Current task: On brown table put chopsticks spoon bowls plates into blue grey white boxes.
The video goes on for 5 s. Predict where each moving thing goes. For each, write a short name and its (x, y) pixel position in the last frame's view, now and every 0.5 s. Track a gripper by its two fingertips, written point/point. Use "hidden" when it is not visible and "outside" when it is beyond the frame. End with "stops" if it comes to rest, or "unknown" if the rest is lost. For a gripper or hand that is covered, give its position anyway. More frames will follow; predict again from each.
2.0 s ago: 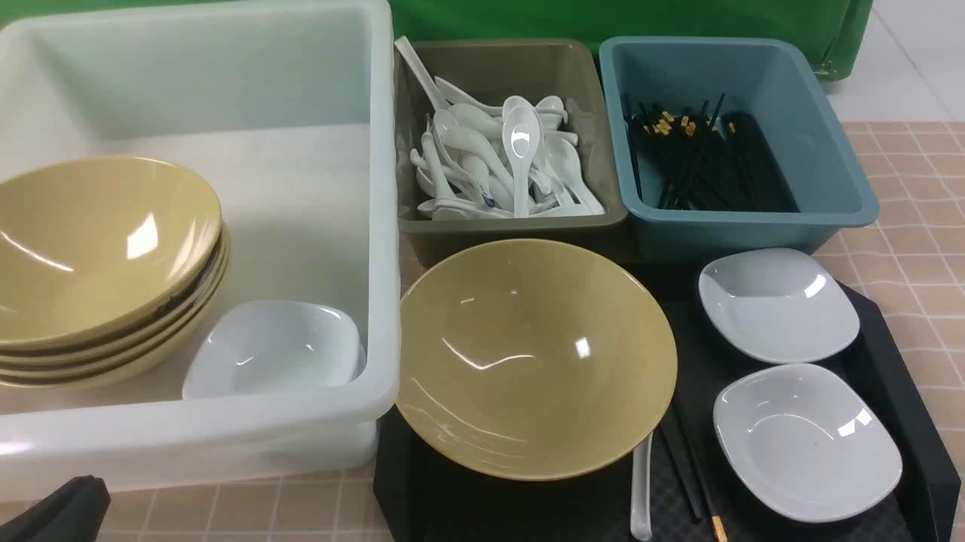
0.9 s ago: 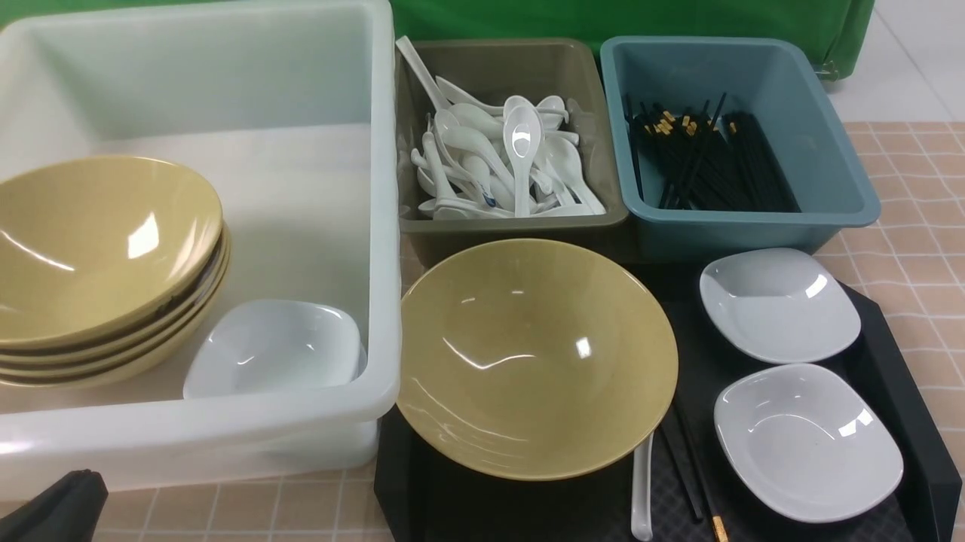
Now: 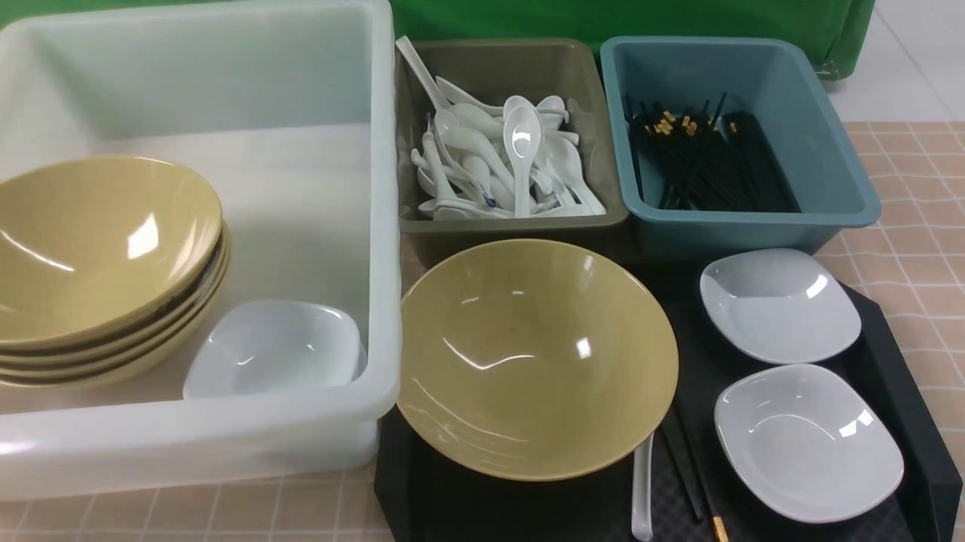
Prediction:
large yellow bowl: (537, 360) (537, 360) (537, 360) (541, 364) (558, 383) (560, 383) (543, 358) (454, 229) (320, 138) (69, 193) (81, 235)
white soup spoon: (641, 437) (641, 437) (641, 437) (641, 437) (641, 437) (641, 437) (643, 435) (653, 426) (662, 419) stops
robot's left gripper: outside outside (496, 286)/(497, 286) (629, 409)/(630, 409) (668, 326)/(669, 327) (490, 245)/(528, 282) (508, 305)/(534, 327) (532, 267)/(532, 267) outside outside outside
robot's right gripper: outside outside (917, 433)/(925, 429) (914, 423)/(924, 419) (912, 422)/(923, 417) (911, 421)/(923, 417) (910, 421)/(924, 416) (909, 421)/(925, 415) (909, 421)/(926, 415) (899, 425)/(917, 419) (889, 452)/(916, 442)

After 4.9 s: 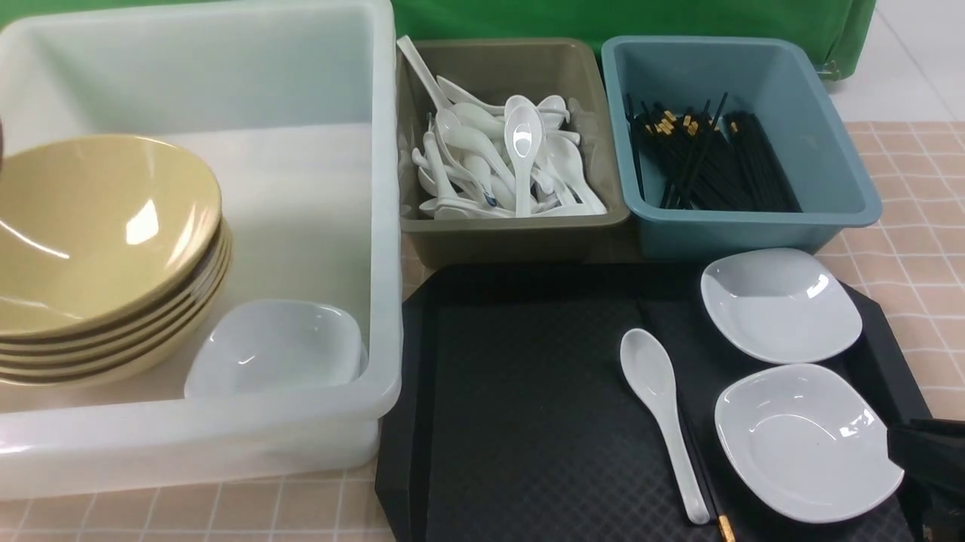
small white dish: (808, 443) (808, 443) (820, 441) (826, 440) (811, 446) (768, 351) (516, 229) (316, 267) (271, 354) stops
white soup spoon: (662, 419) (662, 419) (662, 419) (662, 419) (662, 419) (662, 419) (662, 419) (662, 419) (662, 419) (662, 422) (565, 414)
black chopstick with gold band: (691, 435) (691, 435) (691, 435) (691, 435) (691, 435) (729, 432) (763, 425) stops
plain black chopstick: (677, 413) (677, 413) (677, 413) (677, 413) (677, 413) (677, 413) (677, 413) (677, 413) (677, 413) (674, 416) (635, 417)
robot's left gripper: outside outside (45, 362)/(45, 362) outside outside outside outside outside outside outside outside
robot's right gripper: (893, 448)/(915, 440) (846, 436)/(905, 418) (800, 438)/(852, 424) (819, 379)/(855, 367) (808, 406)/(856, 393) (822, 347)/(830, 344) (606, 106)/(614, 106) (337, 245)/(353, 236) (537, 267)/(571, 240) (676, 445)/(713, 428) (675, 455)/(680, 452)

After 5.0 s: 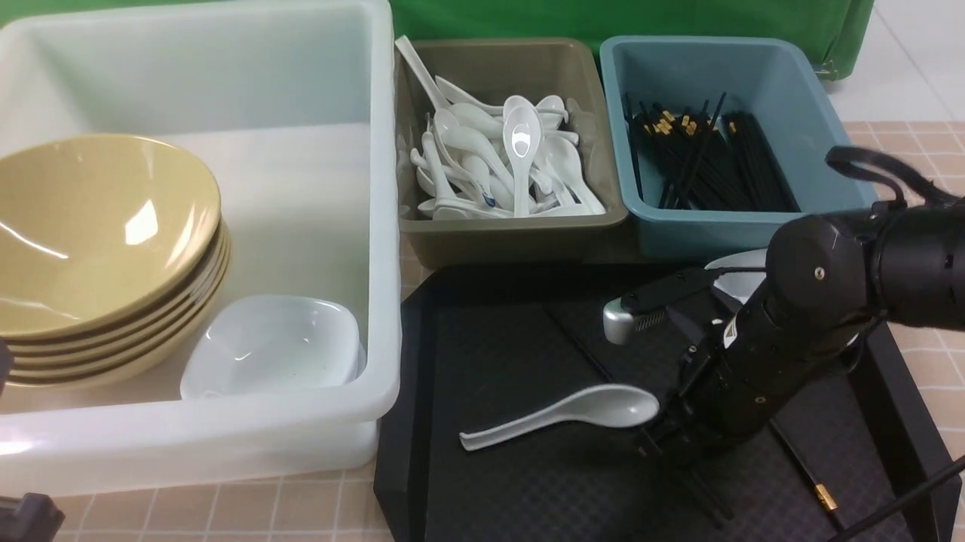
small white dish: (780, 306) (780, 306) (780, 306) (780, 306) (780, 306) (780, 306) (780, 306) (739, 328) (736, 328) (502, 246) (300, 229)
white soup spoon: (565, 414) (559, 415) (552, 408) (517, 291) (493, 156) (495, 134) stops
black chopstick with gold band: (770, 423) (770, 423) (770, 423) (770, 423) (770, 423) (770, 423) (770, 423) (742, 428) (742, 428) (750, 427) (757, 426)
robot's right gripper: (675, 455)/(680, 452) (648, 411)/(684, 382) (615, 413)/(640, 396) (589, 301)/(598, 295) (531, 114)/(555, 99) (719, 263)/(768, 244) (748, 307)/(793, 288) (701, 329)/(746, 304) (759, 352)/(806, 344) (779, 243)/(787, 241) (341, 189)/(350, 183)

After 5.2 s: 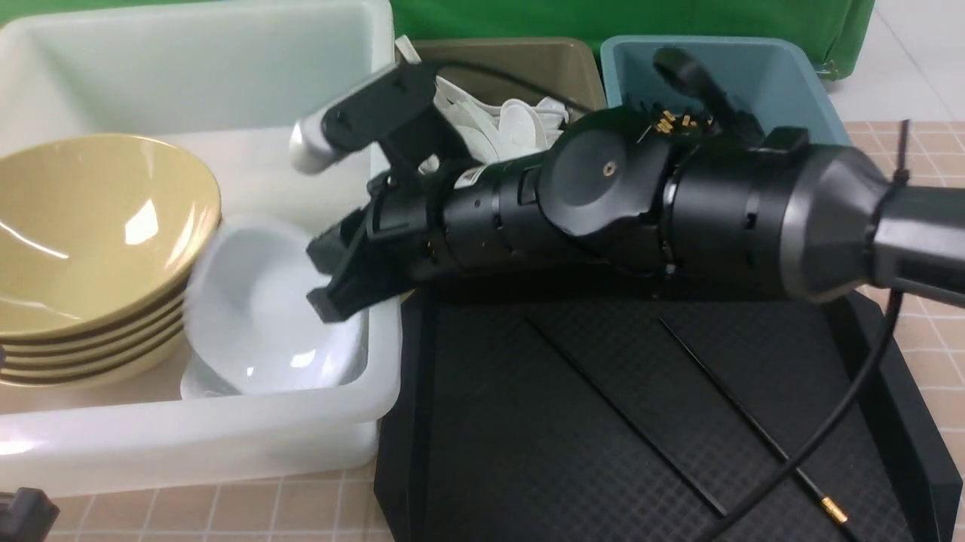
small white dish: (276, 309) (273, 324) (271, 339) stops
black chopstick with gold band: (757, 426) (755, 424) (753, 421) (754, 272) (741, 102) (699, 148) stops
plain black chopstick: (624, 416) (624, 416) (624, 416) (624, 416) (624, 416) (624, 416) (624, 418) (623, 420) (672, 270) (724, 102) (698, 157)
robot's left gripper: outside outside outside outside outside outside outside outside outside outside (2, 346)/(2, 347)
robot's right gripper: (317, 258)/(335, 244) (618, 297)/(656, 260) (757, 458)/(779, 443) (749, 224)/(758, 218) (729, 176)/(767, 165) (627, 458)/(654, 434) (629, 439)/(632, 436) (634, 453)/(657, 431) (661, 176)/(667, 171) (736, 122)/(772, 120) (920, 60)/(926, 57)

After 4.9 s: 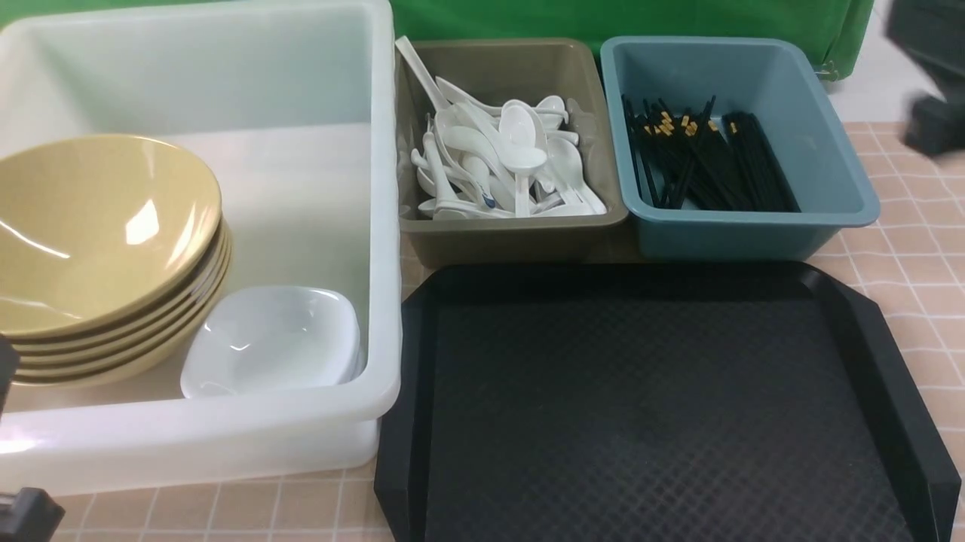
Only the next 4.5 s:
robot's left gripper: outside (42, 374)/(42, 374) (90, 416)/(90, 416) (111, 440)/(111, 440) (111, 441)/(112, 441) (121, 473)/(121, 473) (85, 488)/(86, 488) (94, 488)/(94, 488) stops
robot's right gripper: (898, 24)/(907, 21) (878, 440)/(882, 437) (915, 518)/(920, 514) outside outside stops

